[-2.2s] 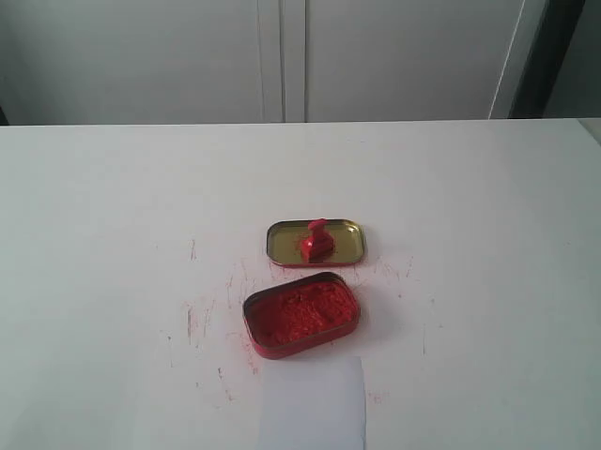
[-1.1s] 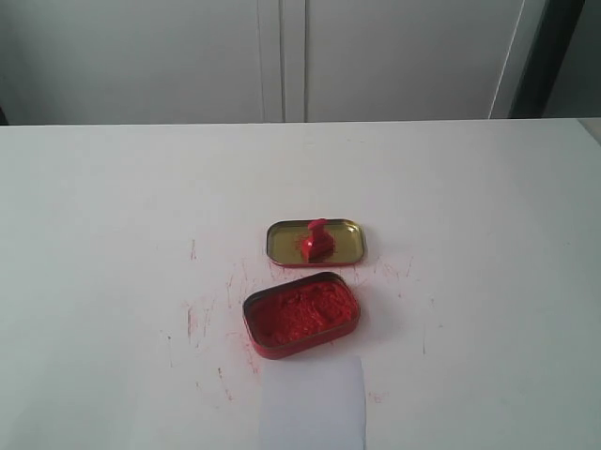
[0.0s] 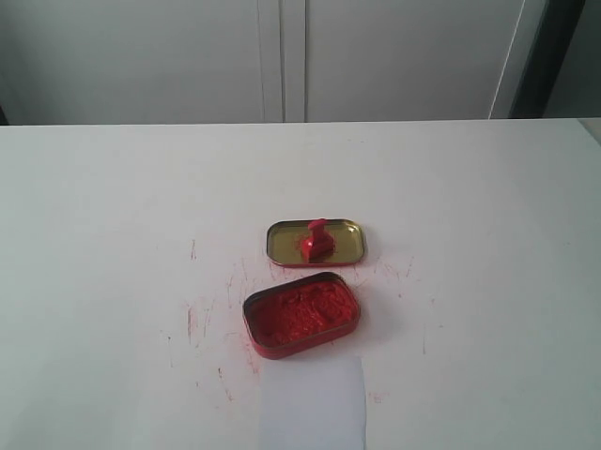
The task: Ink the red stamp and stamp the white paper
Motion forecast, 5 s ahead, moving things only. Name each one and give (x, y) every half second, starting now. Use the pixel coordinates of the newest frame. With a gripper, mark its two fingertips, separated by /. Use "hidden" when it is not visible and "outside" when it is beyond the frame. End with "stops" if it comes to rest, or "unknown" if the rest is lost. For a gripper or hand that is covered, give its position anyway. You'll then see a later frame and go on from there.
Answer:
robot's right gripper: outside outside (567, 171)/(567, 171) (511, 182)/(512, 182) (445, 176)/(445, 176) (409, 187)/(410, 187) (359, 189)/(359, 189) (308, 203)/(308, 203) (318, 225)/(307, 198) (321, 246)/(309, 220) (317, 244)/(314, 236)

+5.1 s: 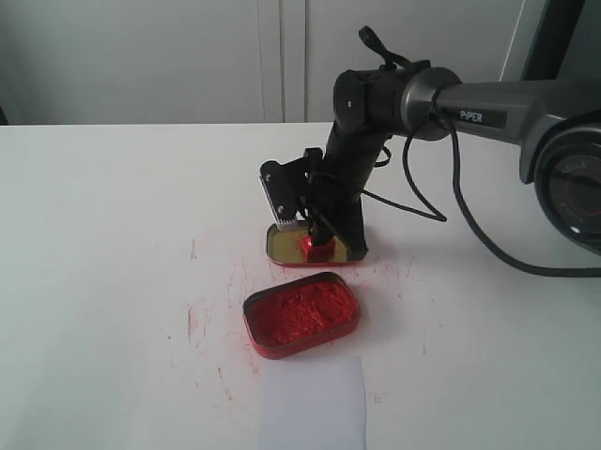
red stamp: (317, 242) (321, 231) (325, 219) (315, 246) (305, 272) (298, 293) (299, 293) (300, 297) (301, 303) (301, 294) (300, 281)
red ink paste tin: (301, 315) (301, 315) (301, 315) (301, 315) (301, 315) (301, 315) (301, 315) (301, 315) (302, 316) (300, 308) (297, 296)
robot's right gripper: (317, 244)/(315, 237) (315, 234)/(314, 227) (321, 221)/(325, 215) (304, 231)/(310, 225) (287, 281)/(294, 275) (292, 293)/(299, 288) (295, 288)/(304, 283) (299, 305)/(307, 301) (303, 318)/(312, 314) (295, 282)/(304, 278) (293, 278)/(302, 274)

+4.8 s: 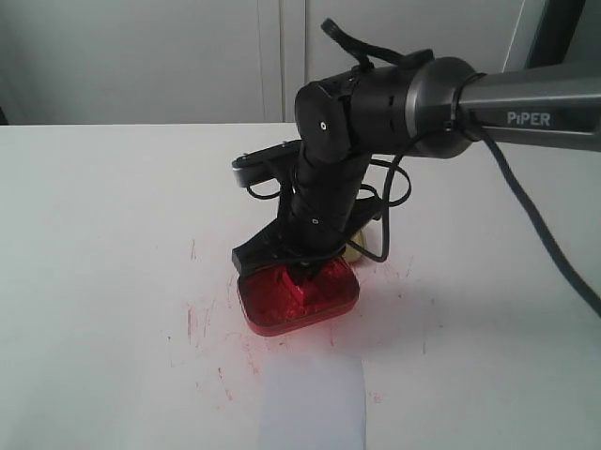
red stamp: (300, 279) (299, 284) (297, 289) (296, 288) (297, 290) (297, 289) (296, 278) (302, 312) (305, 372) (303, 377) (302, 382)
red ink paste tin: (298, 294) (297, 298) (296, 302) (294, 303) (296, 306) stops
robot's right gripper: (294, 278)/(303, 274) (295, 291)/(304, 288) (292, 286)/(301, 283) (291, 286)/(300, 282) (293, 289)/(302, 285) (295, 292)/(304, 288) (291, 282)/(299, 278) (305, 289)/(315, 285) (290, 390)/(300, 382) (276, 393)/(286, 384) (289, 382)/(299, 374)

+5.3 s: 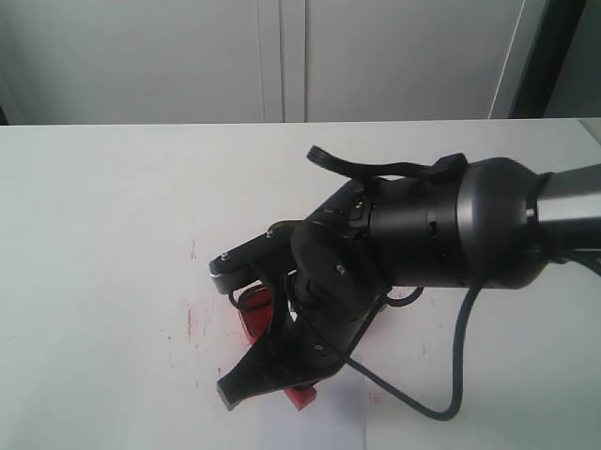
red stamp: (301, 384) (306, 390) (305, 390) (305, 390) (303, 383) (299, 372) (295, 362) hidden hidden (269, 247) (239, 249)
white paper sheet: (313, 404) (313, 404) (311, 403) (311, 403) (308, 402) (302, 401) (297, 399) stops
robot's right gripper: (290, 380)/(300, 373) (295, 375)/(305, 368) (304, 403)/(313, 397) (304, 403)/(313, 397) (304, 403)/(313, 397) (300, 396)/(309, 390) (285, 367)/(295, 361) (280, 333)/(290, 328) (259, 310)/(270, 306) (262, 246)/(272, 246) (227, 244)/(236, 245)

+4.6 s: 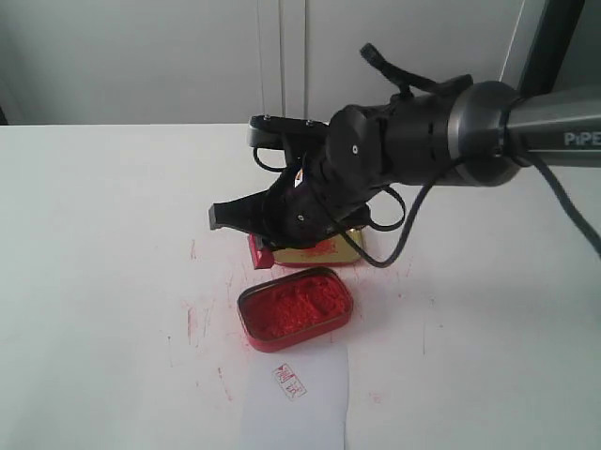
red stamp: (269, 247) (231, 249) (218, 260) (215, 259) (219, 268) (225, 275) (230, 276) (235, 276) stops
robot's right gripper: (259, 245)/(269, 245) (221, 246)/(229, 248) (210, 262)/(218, 266) (205, 255)/(213, 258) (210, 266)/(218, 269) (205, 266)/(230, 275) (235, 251)/(263, 257) (252, 270)/(263, 271) (307, 273)/(308, 273) (409, 287)/(409, 287) (501, 293)/(501, 293)

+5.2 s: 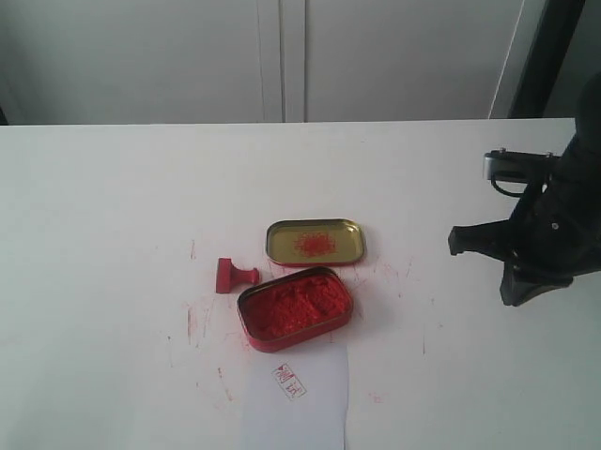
robot's right gripper: (509, 300)/(509, 300) (541, 295)/(541, 295) (592, 256)/(592, 256) outside outside outside outside outside outside outside outside

